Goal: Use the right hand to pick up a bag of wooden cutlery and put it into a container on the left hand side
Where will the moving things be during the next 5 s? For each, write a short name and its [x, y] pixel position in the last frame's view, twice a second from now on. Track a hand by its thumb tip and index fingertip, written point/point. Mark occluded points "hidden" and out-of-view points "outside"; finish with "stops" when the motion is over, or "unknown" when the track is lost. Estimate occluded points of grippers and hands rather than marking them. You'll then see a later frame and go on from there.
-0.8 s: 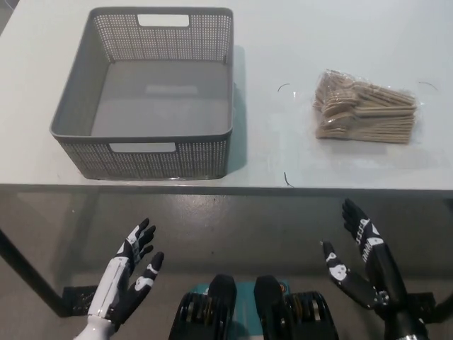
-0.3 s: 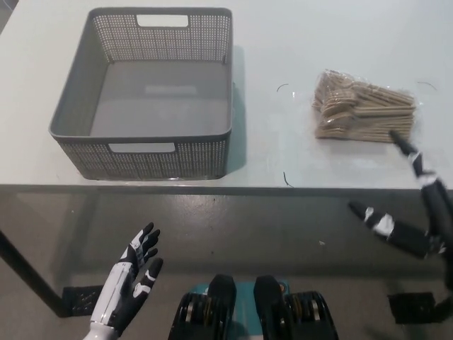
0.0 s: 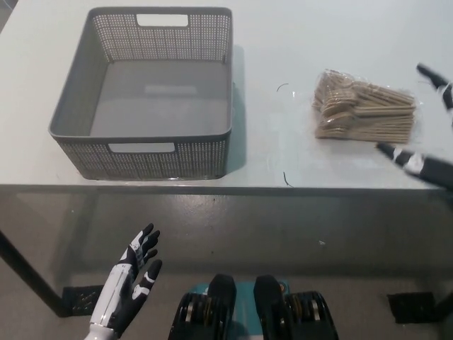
left robot hand: [159, 261]/[151, 225] [160, 262]/[152, 225] [166, 259]/[157, 219] [172, 260]/[164, 221] [174, 258]/[167, 219] [176, 257]/[169, 217] [178, 256]/[171, 216] [179, 256]/[173, 216] [178, 256]/[173, 217] [180, 249]/[177, 209] [183, 246]/[179, 205]
right robot hand: [378, 146]/[418, 67] [385, 67]/[408, 4] [387, 82]/[400, 33] [392, 105]/[397, 65] [395, 112]/[397, 75] [400, 108]/[401, 71] [393, 104]/[393, 68] [373, 108]/[373, 73] [366, 122]/[368, 85] [366, 134]/[372, 96] [365, 130]/[368, 93]

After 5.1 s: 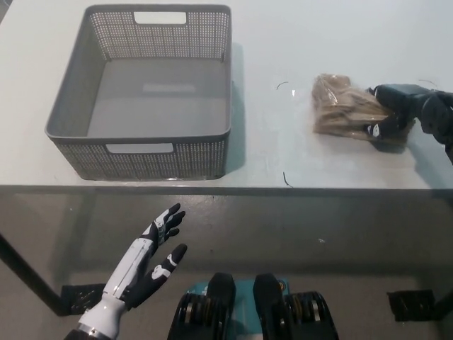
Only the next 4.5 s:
bag of wooden cutlery: [359, 110] [354, 83] [337, 17] [264, 3] [160, 20] [146, 87] [149, 113] stops
left robot hand: [184, 245]/[179, 205] [188, 243]/[180, 202] [189, 242]/[182, 200] [190, 245]/[184, 203] [193, 247]/[187, 206] [194, 247]/[189, 206] [194, 247]/[189, 206] [194, 247]/[190, 206] [191, 252]/[188, 213] [188, 257]/[186, 219]
right robot hand: [365, 129]/[367, 92] [359, 100]/[359, 63] [337, 21]/[340, 11] [263, 3]/[268, 0] [165, 26]/[174, 0] [157, 47]/[173, 0] outside [282, 38]/[336, 0] [314, 109]/[356, 54] [346, 181]/[377, 108]

